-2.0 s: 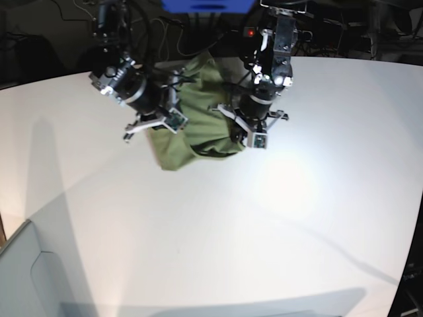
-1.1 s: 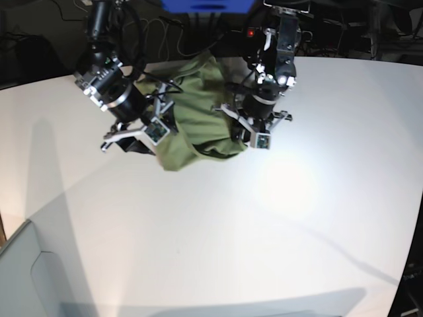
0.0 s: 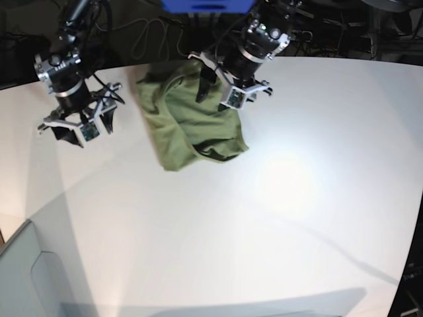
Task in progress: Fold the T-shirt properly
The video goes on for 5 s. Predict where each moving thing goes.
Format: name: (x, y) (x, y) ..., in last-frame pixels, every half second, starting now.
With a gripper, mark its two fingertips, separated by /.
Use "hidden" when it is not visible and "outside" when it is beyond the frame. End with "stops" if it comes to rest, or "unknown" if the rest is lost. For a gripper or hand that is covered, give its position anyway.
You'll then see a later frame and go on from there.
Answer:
olive green T-shirt: (190, 115) (192, 119) (193, 122) (194, 125) stops
robot's left gripper: (229, 111)/(211, 104) (236, 121)/(219, 113) (236, 133)/(218, 125) (240, 100)/(221, 91) (229, 99)/(206, 86) (225, 96)/(203, 83) (221, 88)/(213, 82) (216, 96)/(215, 95) (232, 104)/(231, 103) (235, 105)/(234, 105) (237, 104)/(236, 103)
robot's right gripper: (102, 139)/(79, 149) (107, 135)/(84, 146) (101, 135)/(78, 145) (90, 135)/(66, 144) (91, 133)/(68, 142) (91, 133)/(68, 141) (92, 133)/(68, 142) (92, 133)/(68, 142) (129, 118)/(107, 130) (152, 102)/(126, 120) (160, 92)/(135, 110)

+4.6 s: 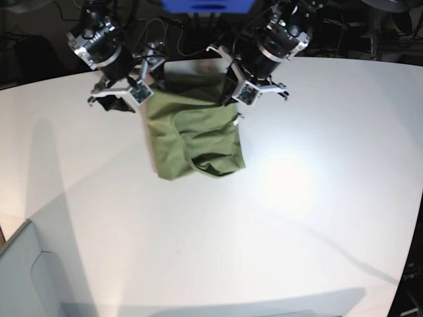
olive green T-shirt: (194, 126) (196, 126) (195, 122) (194, 120) (192, 118) (191, 118) (191, 117) (191, 117) (189, 117) (176, 119) (166, 123)
robot's left gripper: (235, 105)/(234, 105) (240, 103)/(239, 103) (243, 96)/(242, 95) (243, 101)/(242, 100) (244, 105)/(243, 105) (244, 103)/(243, 103) (247, 102)/(246, 101) (250, 98)/(249, 98) (254, 99)/(243, 93) (280, 123)/(258, 113) (280, 159)/(257, 154)
robot's right gripper: (155, 96)/(130, 114) (160, 93)/(135, 112) (149, 99)/(148, 101) (160, 82)/(159, 84) (166, 73)/(160, 80) (166, 83)/(151, 100) (175, 86)/(160, 101) (175, 85)/(160, 99) (173, 86)/(158, 101) (153, 102)/(138, 116) (119, 132)/(101, 145)

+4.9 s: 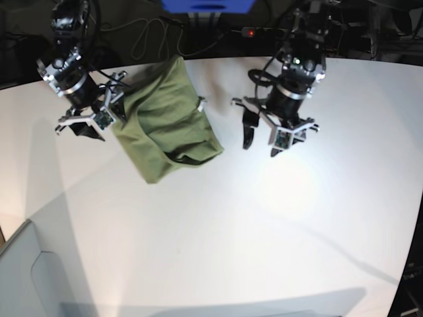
olive green T-shirt: (167, 123) (164, 122) (163, 122) (163, 122) (164, 122) (166, 123) (167, 123) (167, 123) (167, 123) (170, 120) (178, 116)
robot's left gripper: (283, 155)/(260, 149) (260, 162)/(237, 159) (236, 163)/(214, 158) (237, 158)/(216, 152) (247, 152)/(226, 146) (247, 159)/(225, 153) (249, 164)/(226, 158) (253, 133)/(231, 128) (237, 116)/(216, 111) (236, 119)/(215, 115) (264, 119)/(244, 118)
robot's right gripper: (118, 127)/(100, 140) (143, 132)/(124, 146) (168, 107)/(151, 121) (168, 103)/(152, 117) (168, 105)/(152, 119) (131, 141)/(111, 152) (121, 117)/(103, 127) (120, 118)/(101, 126) (115, 114)/(96, 124) (106, 132)/(86, 140) (129, 96)/(110, 104)

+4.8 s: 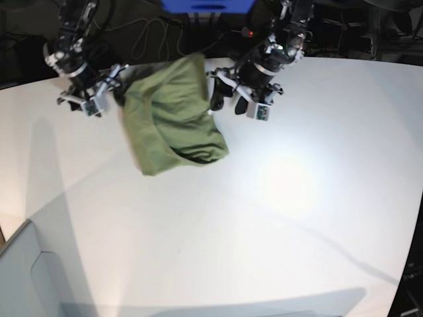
olive green T-shirt: (173, 117) (185, 114) (185, 114) (177, 116) (165, 120) (147, 125) (135, 127) (135, 131) (139, 136) stops
robot's left gripper: (247, 115)/(227, 112) (283, 126)/(263, 127) (244, 130)/(224, 129) (229, 126)/(211, 125) (211, 130)/(209, 130) (178, 155)/(177, 154) (144, 161)/(143, 159) (131, 175)/(133, 157) (136, 204)/(133, 184) (189, 226)/(179, 206) (334, 198)/(314, 191)
robot's right gripper: (115, 109)/(96, 117) (134, 95)/(114, 104) (114, 112)/(93, 121) (115, 111)/(93, 121) (115, 113)/(93, 122) (92, 114)/(70, 121) (78, 112)/(56, 116) (80, 111)/(57, 115) (80, 111)/(58, 116) (96, 138)/(73, 143) (101, 127)/(81, 131)

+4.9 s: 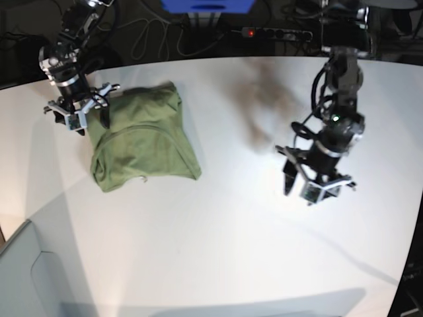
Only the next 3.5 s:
robot's left gripper: (316, 207)/(296, 199) (359, 162)/(340, 158) (352, 139)/(333, 135) (345, 112)/(325, 108) (321, 60)/(321, 60) (307, 14)/(307, 14) (291, 15)/(291, 15) (284, 15)/(284, 15)
robot's right gripper: (101, 131)/(80, 136) (99, 117)/(79, 122) (77, 133)/(76, 133) (84, 118)/(83, 118) (63, 70)/(62, 70) (120, 17)/(119, 18) (133, 30)/(133, 30) (112, 28)/(112, 28)

